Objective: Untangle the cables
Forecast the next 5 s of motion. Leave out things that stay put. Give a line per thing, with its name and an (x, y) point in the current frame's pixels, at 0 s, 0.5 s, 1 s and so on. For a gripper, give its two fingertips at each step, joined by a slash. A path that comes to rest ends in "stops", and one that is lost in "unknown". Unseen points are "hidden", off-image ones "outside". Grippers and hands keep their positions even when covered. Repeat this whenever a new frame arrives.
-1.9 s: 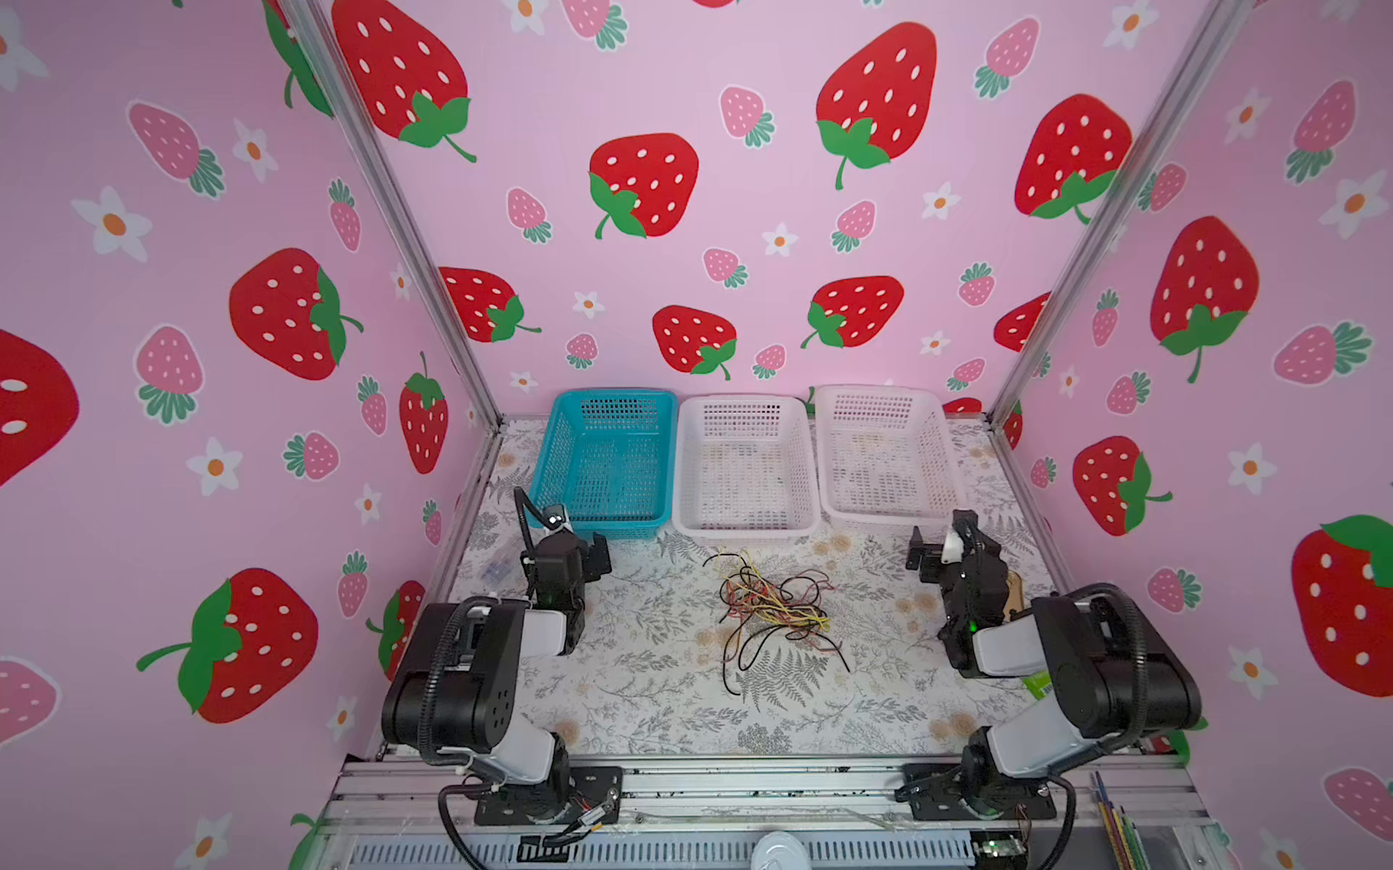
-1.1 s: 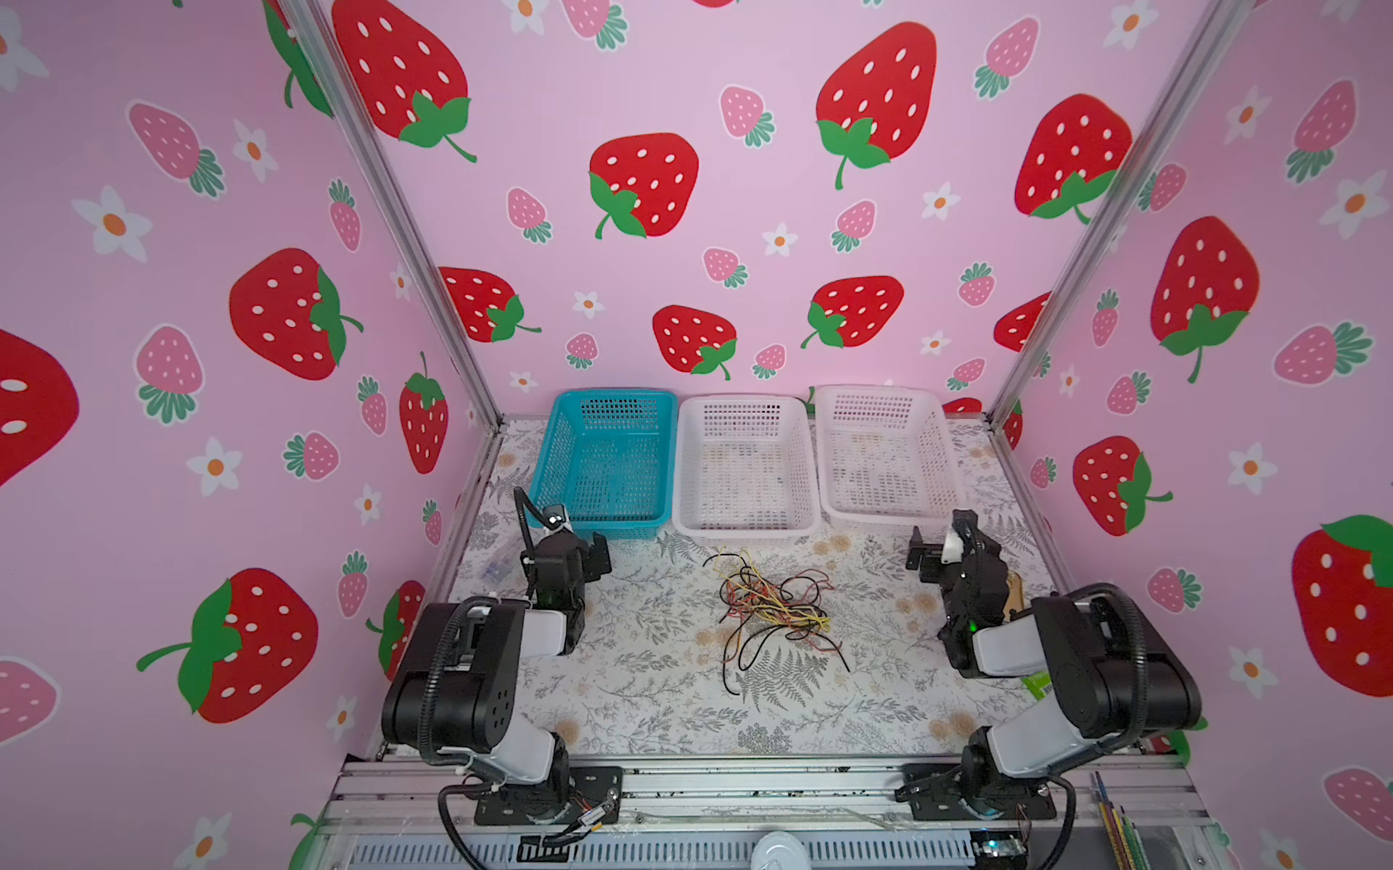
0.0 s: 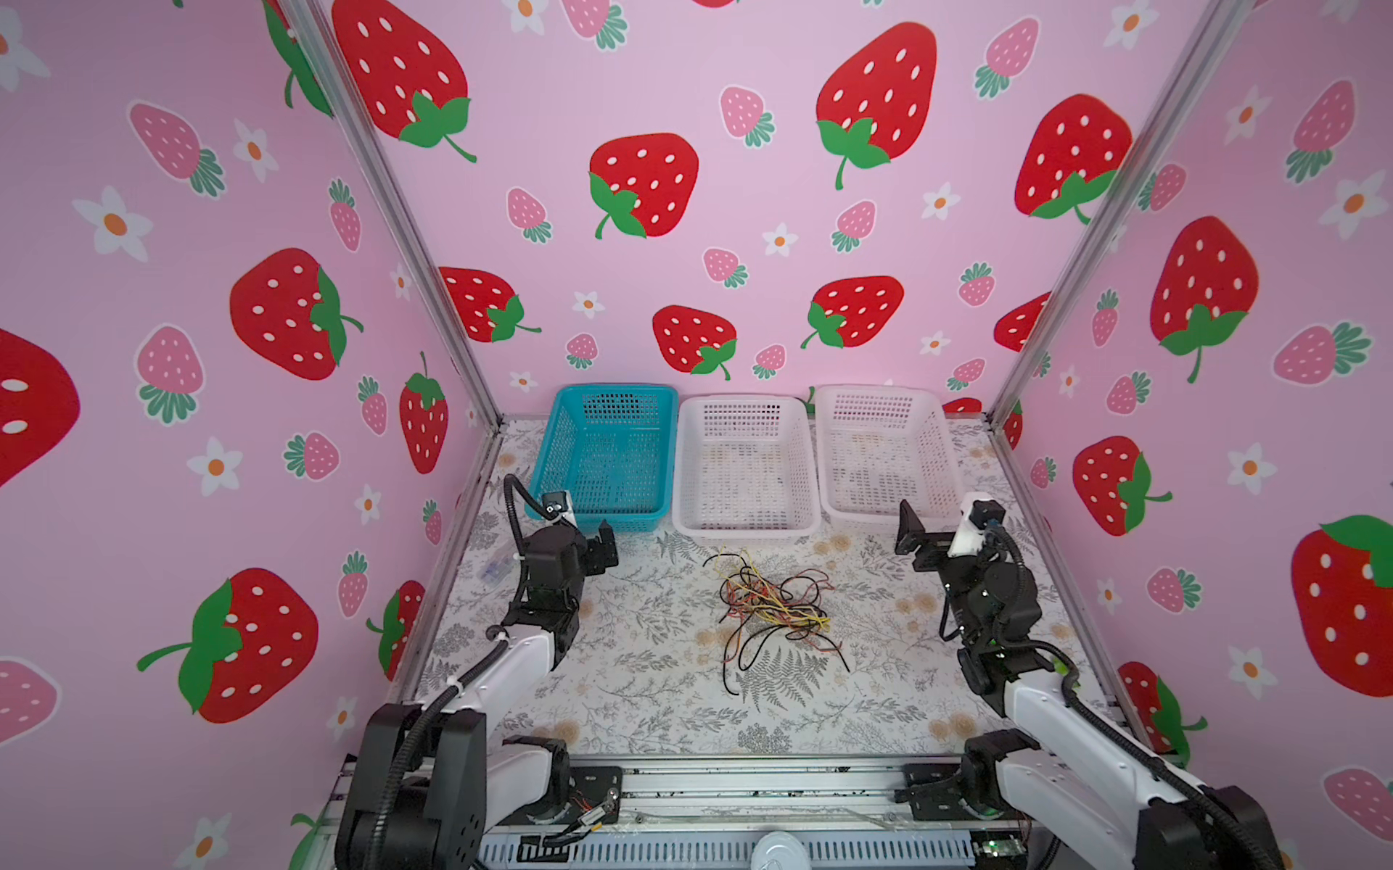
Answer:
black cable: (784, 609) (784, 609) (784, 609) (783, 609) (781, 609) (775, 607) (769, 612) (763, 617) stops
black cable: (768, 602) (768, 602) (768, 602) (768, 602) (768, 602) (759, 603) (754, 608) (749, 613) stops
black cable: (770, 646) (770, 646) (770, 646) (770, 646) (770, 646) (766, 647) (760, 664) (754, 681) (735, 686) (716, 689) (705, 692)
yellow cables: (777, 613) (777, 613) (777, 613) (777, 613) (773, 613) (770, 616) (763, 625) (756, 634) (752, 640) (749, 646) (738, 644)
robot's left gripper: (549, 531)/(602, 524) (533, 533)/(579, 503) (585, 568)/(623, 534) (637, 595)/(684, 578) (677, 599)/(727, 591) (707, 611)/(754, 604) (717, 619)/(761, 610) (720, 627)/(751, 620) (731, 625)/(745, 622) (733, 618)/(737, 618) (718, 614)/(722, 613)
robot's right gripper: (905, 501)/(959, 503) (848, 515)/(884, 513) (804, 578)/(833, 573) (795, 605)/(817, 600) (795, 613)/(803, 610) (784, 622)/(786, 620) (777, 638)/(779, 637) (774, 642)/(775, 640) (771, 647)/(772, 646) (776, 638)/(777, 636) (791, 618)/(800, 610)

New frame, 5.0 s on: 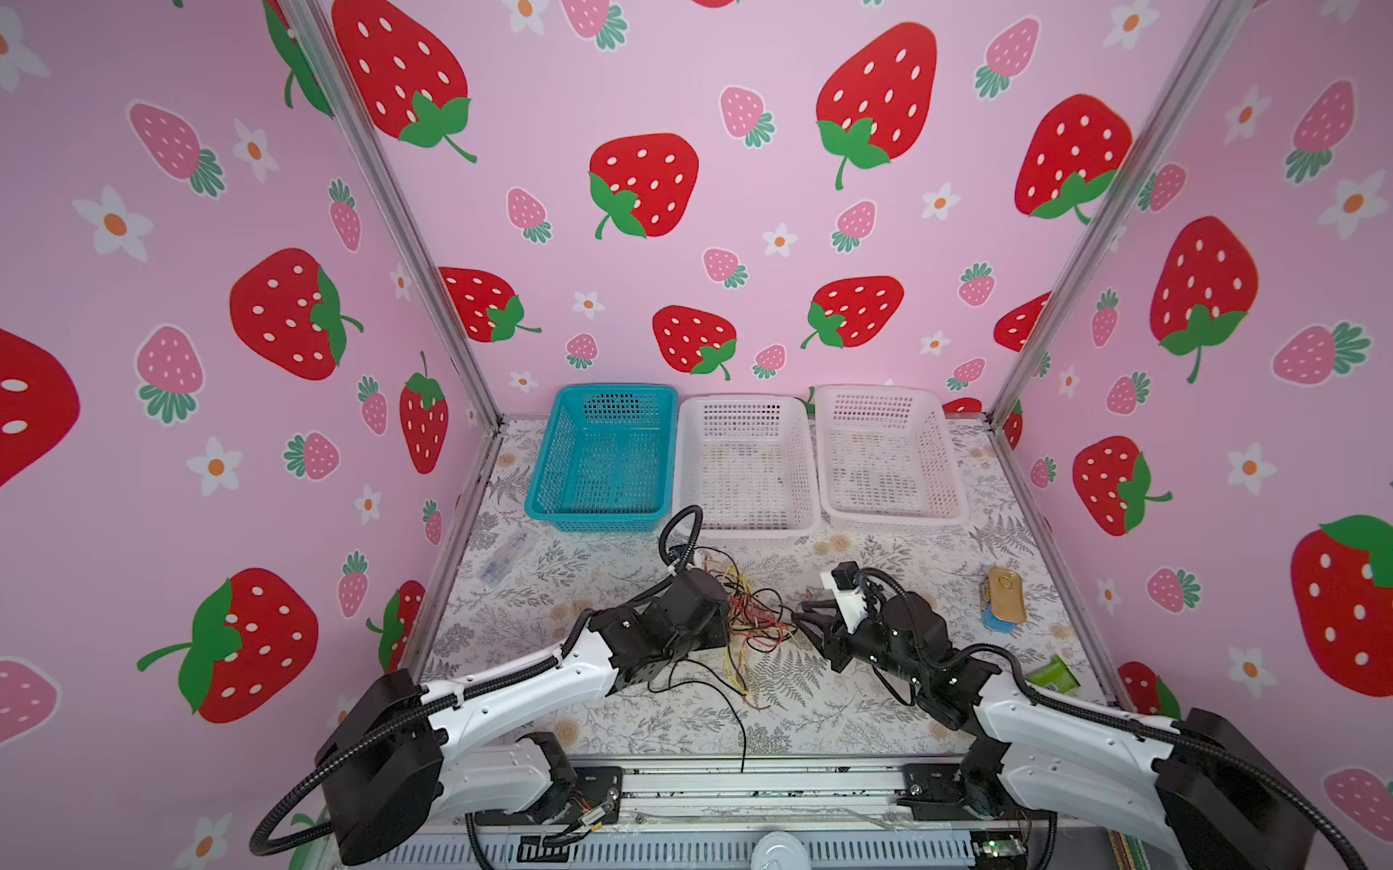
black cable: (755, 611) (744, 624) (749, 632) (754, 639) (762, 629) (770, 619) (777, 594) (786, 546) (799, 480) (855, 414) (903, 374)
black cable: (740, 607) (736, 618) (741, 624) (747, 631) (753, 640) (759, 648) (764, 654) (772, 659) (778, 658) (773, 651) (769, 647)
black cable: (705, 692) (677, 689) (680, 691) (684, 692) (691, 694) (699, 697) stops
red cables: (753, 618) (742, 637) (747, 643) (751, 648) (757, 648) (763, 648) (769, 650) (781, 660) (787, 663) (780, 663) (776, 660)
yellow cables: (738, 644) (723, 648) (726, 654) (730, 659) (740, 660) (750, 661) stops
robot's left gripper: (718, 614)/(721, 613) (707, 611)/(710, 612) (713, 615)/(716, 615) (722, 619)/(725, 619) (734, 620)/(737, 621) (718, 620)/(738, 623) (705, 636)/(738, 642) (731, 644)/(762, 648) stops
robot's right gripper: (791, 618)/(800, 610) (791, 626)/(806, 609) (773, 652)/(780, 638) (772, 643)/(772, 642) (801, 612)/(801, 611) (806, 597)/(806, 597) (802, 548)/(802, 548) (808, 495)/(809, 495) (827, 422)/(827, 422) (928, 323)/(928, 323) (969, 298)/(969, 298)

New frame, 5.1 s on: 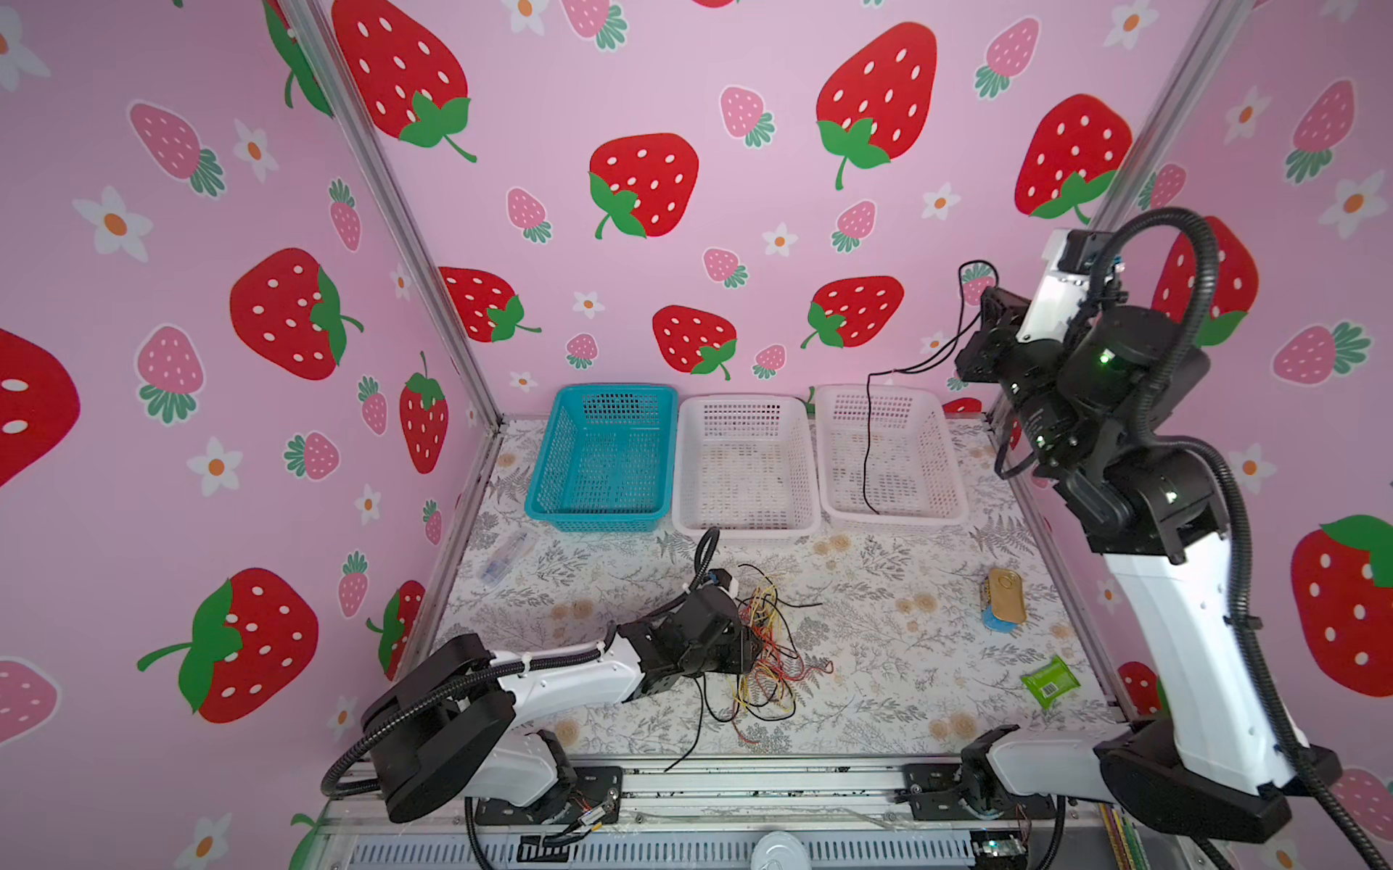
black cable: (910, 370) (919, 398) (893, 452) (878, 493) stops
black cable: (768, 646) (766, 644) (764, 642) (762, 638) (760, 634) (760, 633) (760, 631) (771, 615) (791, 590) (813, 555) (843, 504)
red cables: (775, 659) (773, 657) (773, 655) (771, 653) (769, 651) (768, 648) (765, 641) (768, 642) (775, 647) (780, 640) (776, 622)
yellow cables: (760, 661) (755, 659) (755, 657) (754, 652) (753, 648) (753, 650) (751, 652) (757, 650) (767, 646) (773, 640) (768, 635)
robot's right gripper: (983, 294)/(984, 294) (955, 325)/(955, 325) (928, 404)/(929, 404) (907, 435)/(923, 441) (856, 472)/(876, 476) (791, 620)/(805, 613) (783, 630)/(794, 624) (800, 609)/(801, 609) (823, 564)/(823, 564) (844, 519)/(845, 519) (887, 463)/(888, 463)

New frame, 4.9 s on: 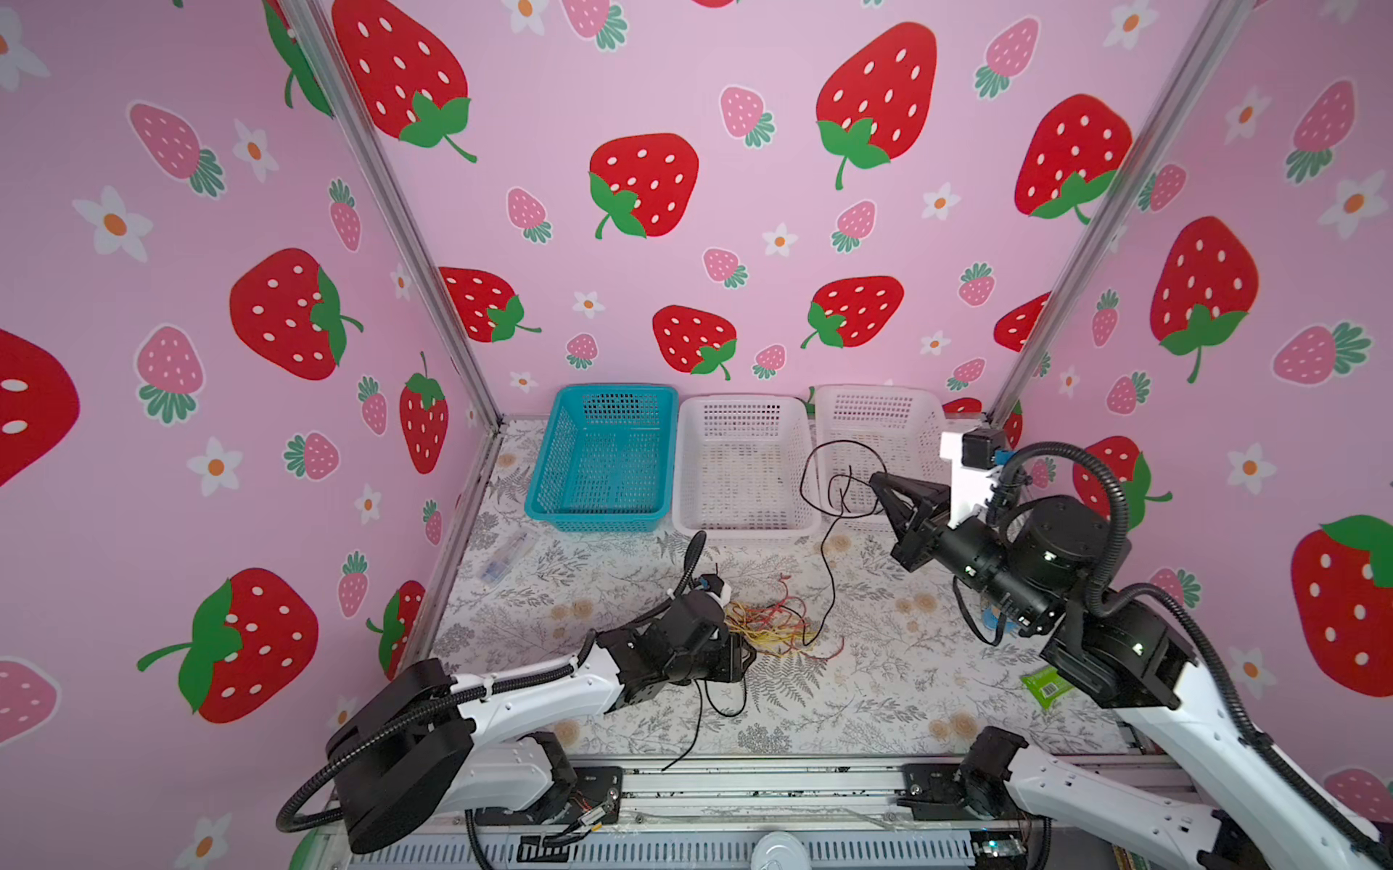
black cable: (834, 520) (868, 461) (859, 477) (850, 493) (842, 518) (842, 587) stops
robot's right gripper: (872, 478)/(873, 478) (921, 406)/(922, 406) (985, 330)/(986, 330) (1007, 308)/(1008, 308) (857, 508)/(858, 508) (858, 580)/(858, 580) (856, 585)/(860, 586) (822, 576)/(840, 581) (810, 568)/(827, 578) (799, 566)/(814, 577) (802, 573)/(806, 576)

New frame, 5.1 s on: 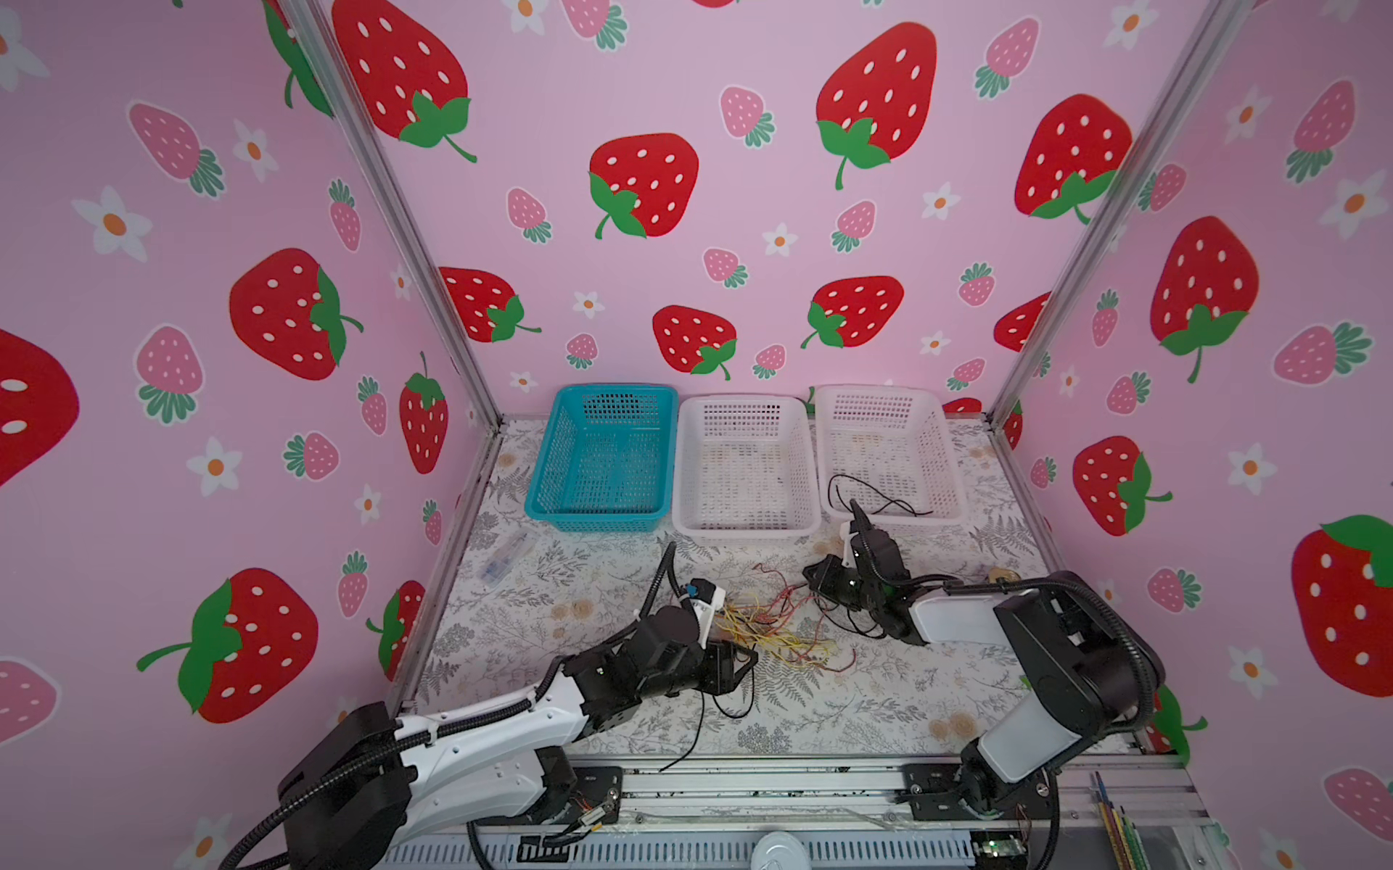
black cable: (844, 596) (847, 570) (853, 572) (841, 579) (822, 589) (813, 586) (809, 584) (810, 580) (813, 569) (861, 519) (910, 443)
robot's left gripper: (737, 652)/(756, 656) (737, 656)/(758, 659) (739, 651)/(760, 654) (736, 649)/(757, 653) (730, 655)/(750, 659) (727, 659)/(748, 664) (729, 670)/(748, 675) (726, 674)/(745, 680) (703, 678)/(724, 683) (699, 675)/(721, 678) (708, 668)/(729, 671)
robot's right gripper: (804, 572)/(805, 573) (813, 534)/(814, 534) (816, 535)/(820, 535) (815, 540)/(822, 540) (793, 569)/(807, 571) (780, 562)/(795, 566) (777, 554)/(785, 555) (786, 553)/(786, 553) (820, 517)/(820, 517) (875, 453)/(875, 453) (917, 328)/(917, 328)

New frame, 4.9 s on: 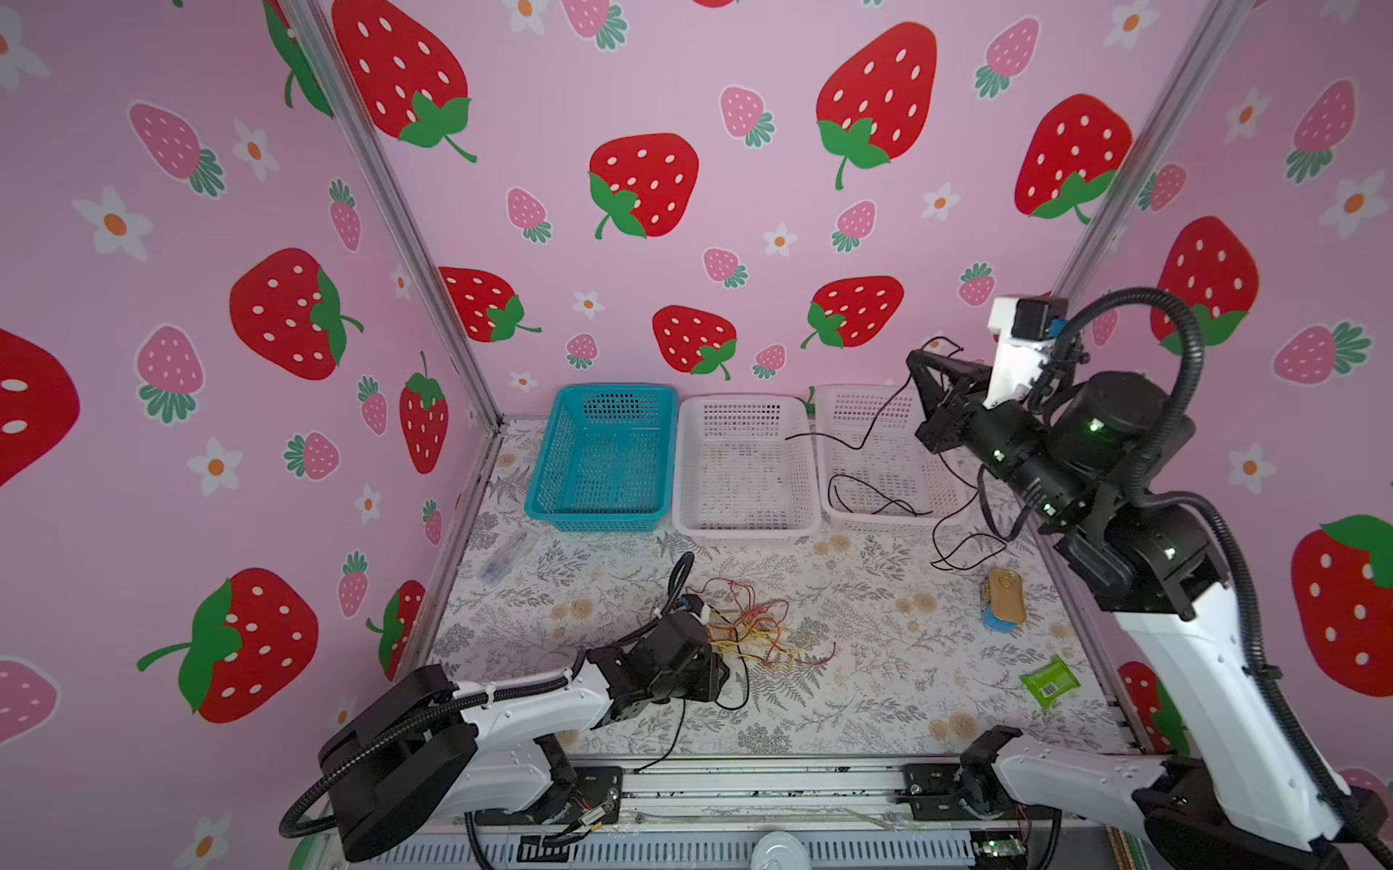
black cable: (919, 450) (875, 413) (920, 384) (886, 455) stops
black cable: (701, 707) (703, 703) (703, 703) (703, 703) (703, 703) (703, 703) (703, 703) (703, 703) (703, 703) (720, 683) (725, 675)
robot's left gripper: (705, 669)/(727, 672) (712, 666)/(734, 669) (714, 662)/(736, 665) (716, 659)/(738, 662) (720, 651)/(742, 654) (718, 650)/(740, 654) (722, 641)/(744, 645) (712, 642)/(739, 647) (695, 644)/(723, 649) (689, 647)/(707, 650) (699, 643)/(722, 646)
robot's right gripper: (910, 358)/(911, 358) (917, 272)/(917, 272) (922, 266)/(922, 266) (896, 375)/(896, 375) (893, 427)/(896, 428) (895, 434)/(912, 442) (836, 498)/(873, 507) (787, 624)/(810, 617) (774, 622)/(783, 620) (776, 593)/(777, 593) (795, 582)/(795, 582)

